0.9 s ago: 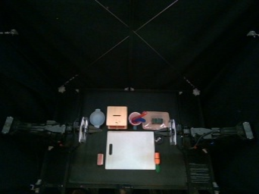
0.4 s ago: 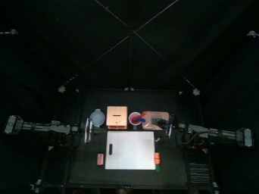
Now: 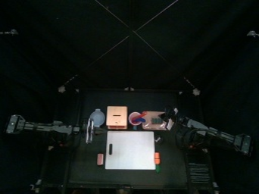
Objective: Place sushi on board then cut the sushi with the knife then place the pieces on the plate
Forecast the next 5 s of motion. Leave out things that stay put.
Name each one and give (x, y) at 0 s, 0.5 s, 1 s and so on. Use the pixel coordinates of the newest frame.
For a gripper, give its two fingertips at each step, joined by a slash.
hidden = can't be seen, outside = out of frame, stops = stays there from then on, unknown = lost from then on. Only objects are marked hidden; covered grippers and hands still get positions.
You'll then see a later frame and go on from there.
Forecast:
dark green toy sushi roll: (157, 121) (157, 121) (157, 121) (157, 121) (157, 121) (157, 121) (156, 122) (154, 124) (151, 128) (145, 135) (139, 140)
robot's right gripper: (160, 117)/(160, 117) (160, 120)/(162, 114) (159, 125)/(161, 117) (160, 124)/(163, 116) (159, 124)/(161, 116) (159, 125)/(161, 117) (159, 125)/(161, 118) (157, 124)/(159, 118) (153, 130)/(156, 125) (149, 138)/(153, 134) (139, 143)/(144, 140)

